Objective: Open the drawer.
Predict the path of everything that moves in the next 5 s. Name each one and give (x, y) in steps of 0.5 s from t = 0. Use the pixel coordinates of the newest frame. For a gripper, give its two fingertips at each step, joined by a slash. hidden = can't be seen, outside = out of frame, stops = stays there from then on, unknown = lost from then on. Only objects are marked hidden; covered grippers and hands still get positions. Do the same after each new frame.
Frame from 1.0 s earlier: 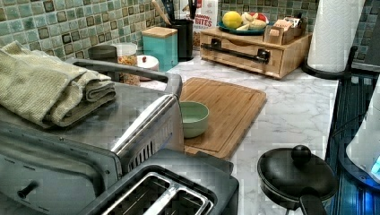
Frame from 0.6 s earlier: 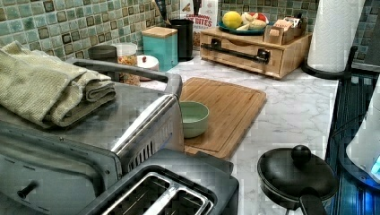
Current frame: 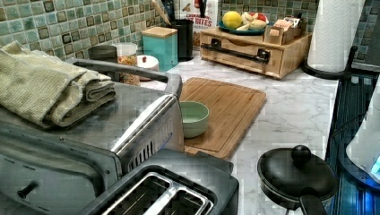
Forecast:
black robot gripper: (174, 24)/(202, 17) (189, 31)/(213, 25) (200, 30)/(221, 22) (210, 31)/(227, 22) (214, 39)/(229, 28) (216, 45)/(230, 33) (217, 48)/(231, 36) (218, 52)/(233, 40) (220, 61)/(235, 49) (221, 69)/(237, 57) (220, 70)/(237, 58)

